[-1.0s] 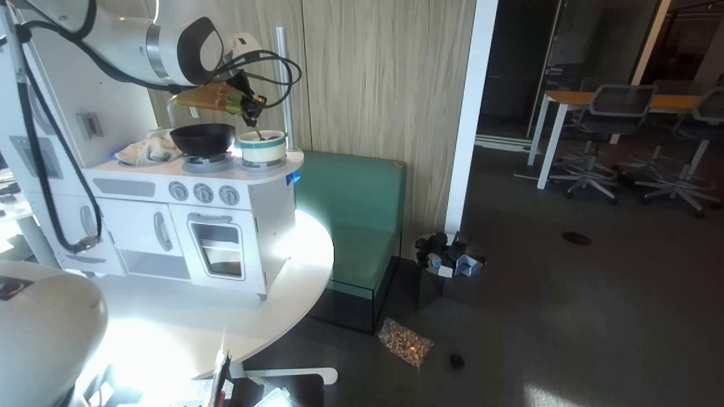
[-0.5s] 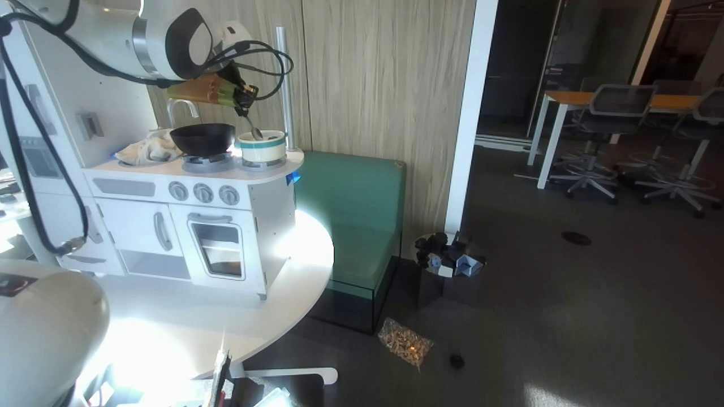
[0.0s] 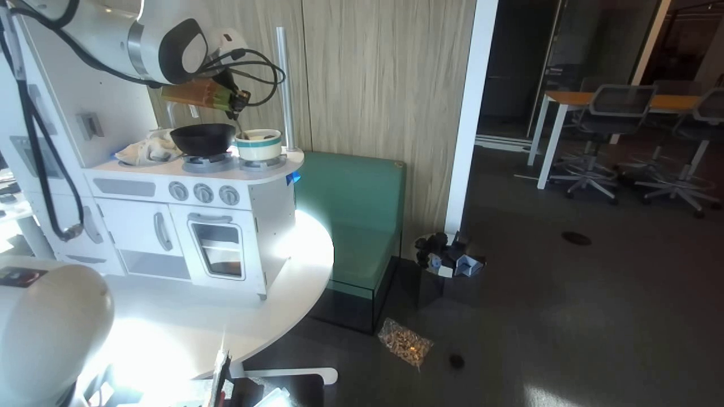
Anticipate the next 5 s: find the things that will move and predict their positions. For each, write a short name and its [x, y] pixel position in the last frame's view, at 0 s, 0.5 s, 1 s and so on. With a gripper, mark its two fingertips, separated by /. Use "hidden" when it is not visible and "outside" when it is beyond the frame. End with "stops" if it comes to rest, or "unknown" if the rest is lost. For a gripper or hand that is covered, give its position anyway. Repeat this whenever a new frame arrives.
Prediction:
metal spoon: [240, 128] [248, 130] [250, 121] [249, 111] [215, 92] [172, 88] [143, 102] [135, 121] [132, 138] [149, 147] [149, 150]
gripper: [235, 118]/[231, 118] [243, 122]/[240, 122] [251, 117]/[248, 116] [244, 103]/[242, 102] [207, 81]/[205, 81] [159, 73]/[156, 74] [135, 84]/[133, 84] [131, 102]/[128, 103] [129, 121]/[126, 121] [149, 132]/[146, 132] [151, 141]/[149, 141]

